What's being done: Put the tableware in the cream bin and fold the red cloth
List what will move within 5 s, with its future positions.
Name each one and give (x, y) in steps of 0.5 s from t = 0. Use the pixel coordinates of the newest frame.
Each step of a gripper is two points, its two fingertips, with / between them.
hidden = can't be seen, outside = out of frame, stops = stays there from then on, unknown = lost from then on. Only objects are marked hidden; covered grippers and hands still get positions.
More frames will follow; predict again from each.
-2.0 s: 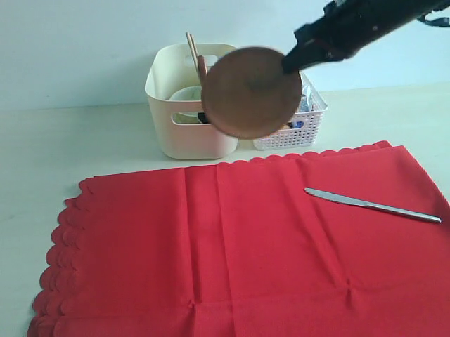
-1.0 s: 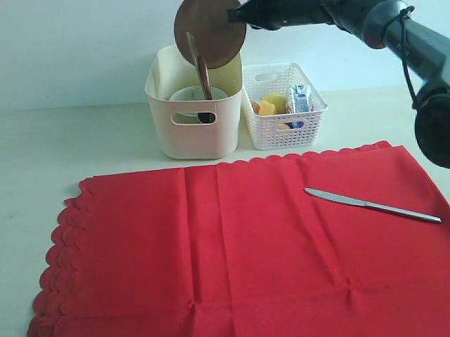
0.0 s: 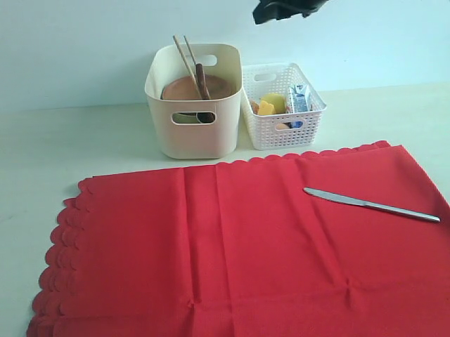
silver table knife: (371, 205) (367, 203) (366, 202) (366, 202) (368, 196) (372, 185) (307, 46) (257, 6) (212, 35) (201, 69) (199, 86)
robot's right gripper: (257, 20)/(278, 17) (301, 59)/(318, 55) (350, 145)/(366, 136) (383, 201)/(395, 185) (370, 213)/(380, 197) (375, 200)/(378, 196) (305, 54)/(309, 52) outside (209, 26)/(213, 26) (204, 65)/(211, 63) (260, 47)/(265, 46)

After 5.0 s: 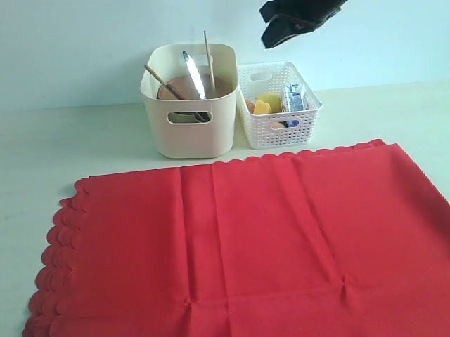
brown round plate: (195, 91) (198, 91) (204, 90) (211, 90) (217, 89) stops
silver table knife: (199, 86) (202, 85) (208, 85) (216, 84) (221, 84) stops
red scalloped cloth: (250, 250) (253, 250) (257, 250) (261, 249) stops
robot's left gripper: outside outside outside outside outside outside outside outside outside outside (27, 207)/(42, 204)
robot's right gripper: (260, 47)/(265, 46) (318, 55)/(318, 55) (360, 70)/(360, 70) (363, 84)/(363, 84) (353, 106)/(353, 106) (349, 119)/(350, 119) (349, 121)/(349, 121) (349, 122)/(349, 122) (349, 122)/(349, 122) (348, 132)/(348, 132) (378, 156)/(378, 156)

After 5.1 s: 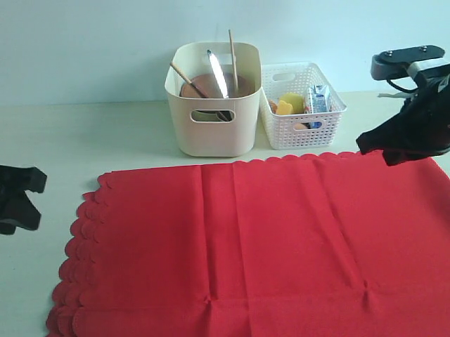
red scalloped cloth: (264, 249) (264, 249) (264, 249) (264, 249) (264, 249) (264, 249) (264, 249) (244, 249) (212, 249) (207, 244) (220, 237)
robot's left gripper: (36, 228)/(61, 224) (54, 260)/(92, 251) (69, 262)/(110, 251) (83, 278)/(123, 269) (81, 276)/(121, 269) (84, 281)/(125, 275) (122, 286)/(129, 284) (107, 262)/(109, 261) (42, 222)/(45, 221) (59, 195)/(60, 194) (131, 145)/(133, 143)
robot's right gripper: (388, 159)/(389, 159) (408, 169)/(408, 169) (405, 165)/(405, 165) (404, 164)/(404, 164) (404, 164)/(404, 164) (401, 163)/(402, 163) (401, 162)/(401, 162) (401, 162)/(401, 162) (393, 166)/(393, 166) (381, 214)/(381, 214) (388, 248)/(388, 248)

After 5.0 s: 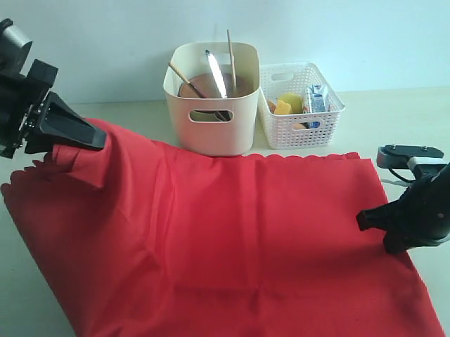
red scalloped cloth: (218, 237) (259, 233) (293, 240) (308, 251) (306, 242) (305, 242) (306, 249) stops
robot's left gripper: (125, 148)/(127, 147) (221, 95)/(223, 94) (355, 123)/(357, 122) (382, 186)/(402, 182) (369, 133)/(437, 129) (355, 85)/(426, 77) (273, 110)/(331, 114) (215, 174)/(261, 179) (234, 205)/(277, 201) (229, 206)/(271, 203) (253, 210)/(272, 208)
robot's right gripper: (388, 247)/(388, 247) (382, 248)/(382, 248) (374, 232)/(374, 232) (374, 232)/(374, 232) (374, 230)/(375, 230) (405, 213)/(406, 213) (367, 180)/(377, 181) (348, 194)/(366, 195) (348, 198)/(366, 199) stops

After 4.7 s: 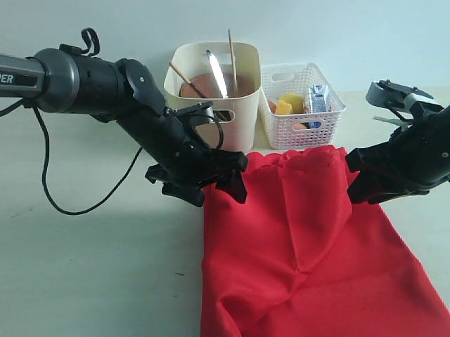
red scalloped cloth: (307, 253) (308, 253) (309, 253) (314, 251) (315, 250) (315, 250) (315, 250) (316, 249) (375, 245) (421, 236) (419, 205)
robot's left gripper: (226, 206)/(267, 204) (272, 211)/(274, 211) (353, 276)/(355, 276) outside (350, 309)/outside (279, 143)/(311, 149) outside outside outside/(7, 57) outside outside
robot's right gripper: (347, 198)/(366, 199) (348, 191)/(367, 192) (375, 158)/(395, 158) (383, 164)/(413, 163) (376, 187)/(421, 184) (391, 227)/(436, 233) (368, 241)/(405, 252) (385, 246)/(387, 247) outside outside outside

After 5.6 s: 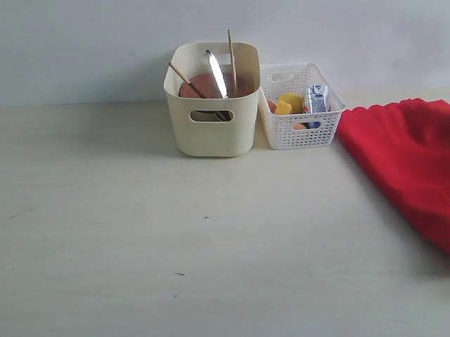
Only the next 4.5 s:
red scalloped cloth: (416, 167) (416, 153) (412, 148) (408, 144) stops
robot's left gripper: outside outside outside outside outside outside/(11, 111) outside outside outside outside

